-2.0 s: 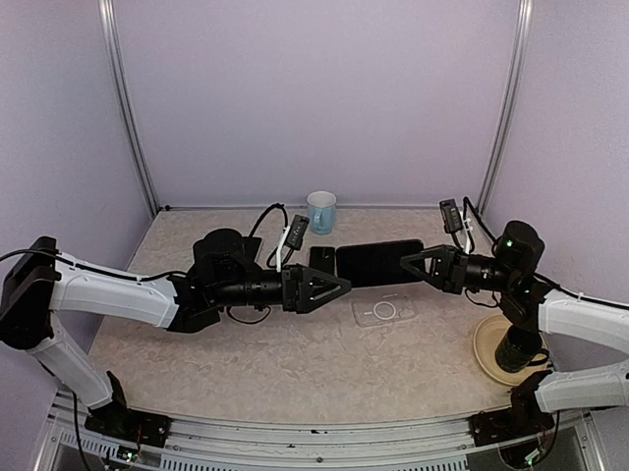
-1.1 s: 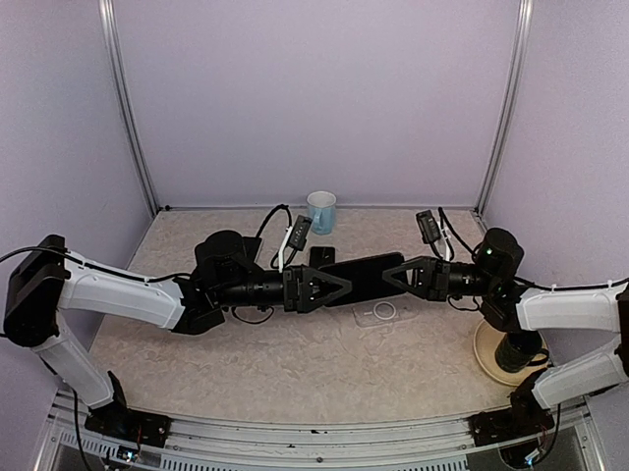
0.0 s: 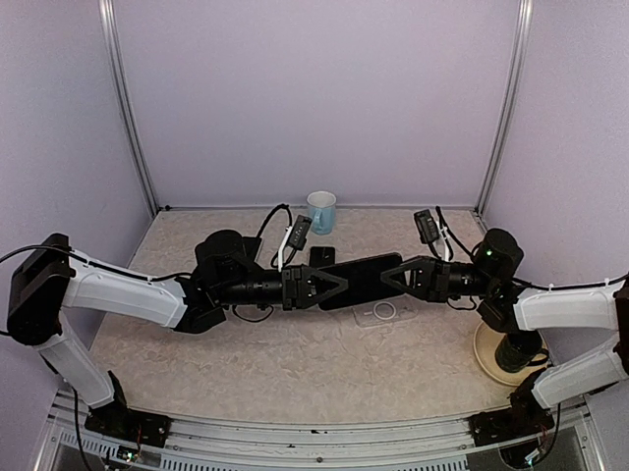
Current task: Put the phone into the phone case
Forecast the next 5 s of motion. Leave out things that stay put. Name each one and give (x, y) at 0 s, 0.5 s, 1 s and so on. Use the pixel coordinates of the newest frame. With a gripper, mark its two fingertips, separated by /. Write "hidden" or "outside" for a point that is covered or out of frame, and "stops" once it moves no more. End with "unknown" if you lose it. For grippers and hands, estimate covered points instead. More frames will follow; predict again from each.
black phone: (361, 282) (361, 288) (365, 289) (369, 291) (372, 294) (373, 299) (375, 301) (378, 303) stops
robot's left gripper: (346, 284)/(347, 285) (345, 289)/(346, 289) (349, 288)/(351, 288) (360, 287)/(362, 286) (364, 295)/(366, 294) (365, 300)/(367, 298) (365, 303)/(367, 301) (368, 302)/(370, 300) (371, 304)/(373, 302) stops
robot's right gripper: (381, 276)/(380, 275) (383, 266)/(385, 261) (396, 267)/(412, 265) (406, 265)/(427, 269) (407, 271)/(429, 277) (404, 277)/(425, 284) (400, 286)/(421, 294) (398, 295)/(419, 304) (396, 297)/(417, 306) (394, 295)/(413, 304) (392, 296)/(411, 306)

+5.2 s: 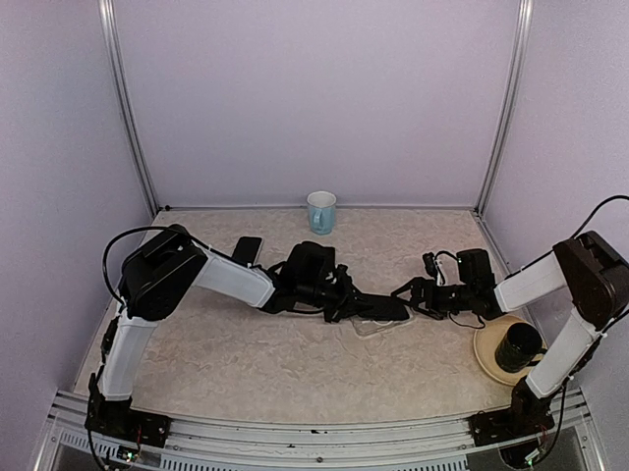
black phone: (381, 307) (380, 308) (380, 308) (379, 308) (378, 309) (375, 310) (371, 316) (370, 321) (370, 322) (374, 322) (380, 323)
clear phone case: (381, 317) (379, 317) (378, 316) (377, 315) (377, 316) (375, 318) (371, 323) (369, 327) (369, 329) (373, 329) (380, 329)
robot's left gripper: (370, 307)/(372, 305) (369, 309)/(370, 306) (369, 309)/(370, 307) (369, 311)/(370, 309) (369, 311)/(370, 309) (365, 313)/(366, 311) (361, 318)/(362, 316) (359, 322)/(360, 320) (358, 322)/(359, 320) (362, 323)/(363, 321) (368, 323)/(369, 322)
robot's right gripper: (392, 296)/(410, 306) (389, 297)/(408, 307) (387, 299)/(407, 308) (386, 298)/(406, 308) (383, 297)/(404, 306) (379, 297)/(400, 305) (379, 300)/(400, 307) (385, 298)/(405, 305) (394, 297)/(414, 305) (398, 291)/(416, 298) (400, 288)/(418, 296)

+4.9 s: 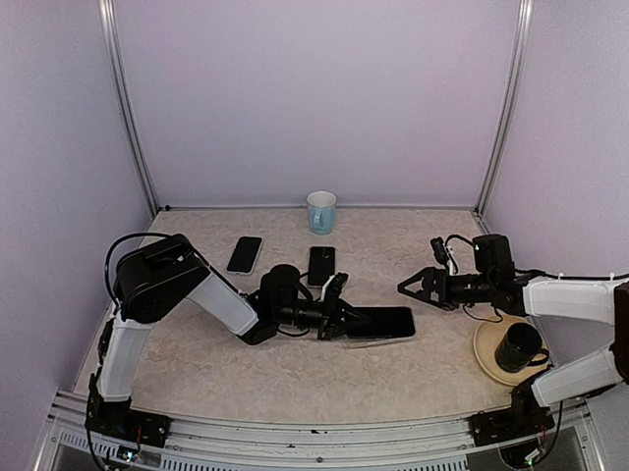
black phone: (379, 323) (382, 320) (386, 316) (389, 316) (391, 314) (391, 312) (391, 313) (396, 314) stops
clear phone case: (379, 330) (382, 327) (386, 324) (388, 324) (390, 322) stops
robot's left gripper: (368, 324)/(369, 322) (369, 322)/(370, 321) (375, 317)/(376, 315) (377, 318)/(378, 316) (380, 315)/(381, 314) (380, 313)/(380, 311) (377, 314)/(379, 309) (362, 304)/(364, 296) (353, 304)/(359, 298) (355, 310)/(360, 303) (361, 309)/(363, 303)
robot's right gripper: (400, 287)/(418, 295) (402, 307)/(418, 316) (397, 310)/(404, 318) (396, 313)/(399, 319) (396, 314)/(397, 318) (396, 312)/(396, 315) (396, 313)/(397, 314) (401, 313)/(401, 314) (403, 315)/(403, 316) (401, 318)/(401, 318) (398, 318)/(397, 318)

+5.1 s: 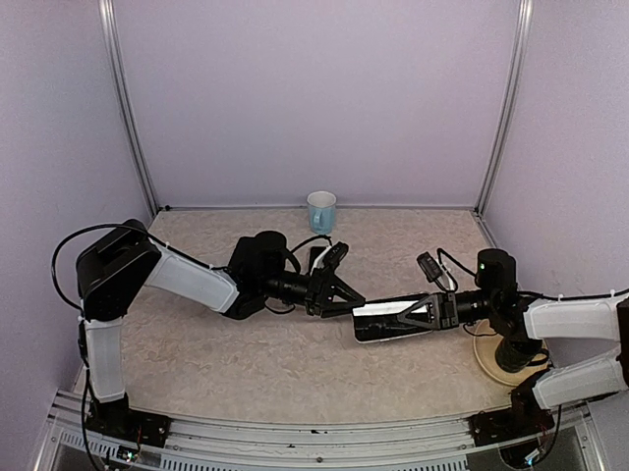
black phone: (392, 318) (392, 318) (392, 318) (391, 317) (392, 314) (392, 310) (393, 305) (394, 297) (395, 292) (394, 295) (392, 308)
clear phone case: (392, 319) (392, 319) (392, 319) (391, 318) (392, 315) (392, 311) (393, 306) (394, 298) (395, 293) (394, 296) (392, 309)
robot's left gripper: (361, 308)/(363, 303) (362, 308)/(363, 304) (362, 308)/(362, 305) (361, 306)/(362, 303) (359, 309)/(360, 303) (359, 303)/(359, 301) (358, 303)/(359, 301) (358, 309)/(361, 305) (363, 311)/(364, 310) (358, 309)/(360, 304) (353, 290)/(357, 289)
robot's right gripper: (398, 318)/(397, 318) (398, 318)/(397, 318) (398, 318)/(397, 318) (398, 317)/(397, 317) (398, 311)/(397, 311) (398, 310)/(397, 310) (397, 310)/(397, 310) (400, 298)/(399, 298) (400, 291)/(400, 291) (400, 296)/(400, 295) (397, 308)/(396, 308)

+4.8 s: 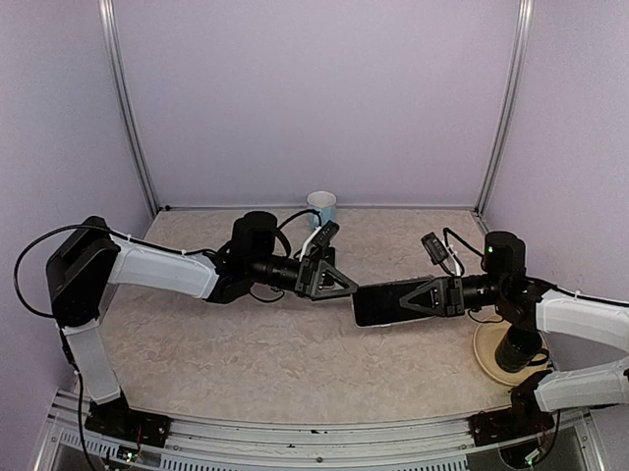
black phone: (395, 302) (385, 317) (382, 322) (375, 312) (366, 290) (350, 262) (357, 242) (359, 244) (360, 248) (361, 252) (358, 259)
clear phone case: (395, 303) (385, 318) (382, 323) (375, 313) (366, 291) (350, 262) (357, 242) (359, 244) (360, 248) (361, 252) (358, 260)
robot's left gripper: (352, 292)/(355, 289) (354, 301)/(357, 302) (358, 317)/(359, 318) (358, 318)/(359, 318) (344, 295)/(345, 295) (329, 273)/(330, 272) (337, 254)/(337, 254) (338, 259)/(338, 258) (342, 269)/(342, 269) (343, 269)/(343, 268) (332, 276)/(334, 265)
robot's right gripper: (400, 302)/(399, 302) (390, 318)/(390, 318) (386, 324)/(386, 323) (386, 322)/(384, 320) (388, 293)/(391, 285) (399, 265)/(406, 264) (381, 264)/(385, 266) (375, 249)/(375, 252) (366, 248)/(366, 251) (362, 252)/(362, 253) (356, 255)/(356, 255)

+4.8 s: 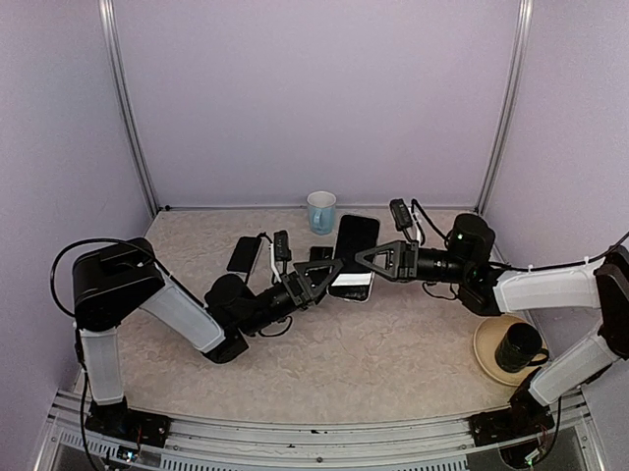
black phone: (355, 258) (366, 262) (374, 253) (388, 249) (395, 253) (397, 253) (403, 254) stops
clear phone case: (355, 258) (366, 263) (374, 254) (388, 250) (395, 253) (397, 253) (403, 255) stops
robot's left gripper: (339, 271)/(340, 263) (312, 263)/(312, 253) (273, 250)/(293, 240) (233, 277)/(259, 269) (224, 280)/(250, 271) (222, 284)/(249, 275) (224, 286)/(251, 277) (224, 288)/(251, 278) (221, 288)/(250, 279) (196, 252)/(230, 243) (177, 245)/(211, 234)
robot's right gripper: (356, 257)/(356, 258) (369, 261)/(369, 262) (378, 251)/(379, 253) (391, 249)/(393, 250) (398, 253)/(399, 254) (399, 250)/(401, 252) (406, 252)/(410, 256) (408, 250)/(415, 257) (416, 246)/(428, 254) (428, 230)/(453, 240) (448, 222)/(475, 224)

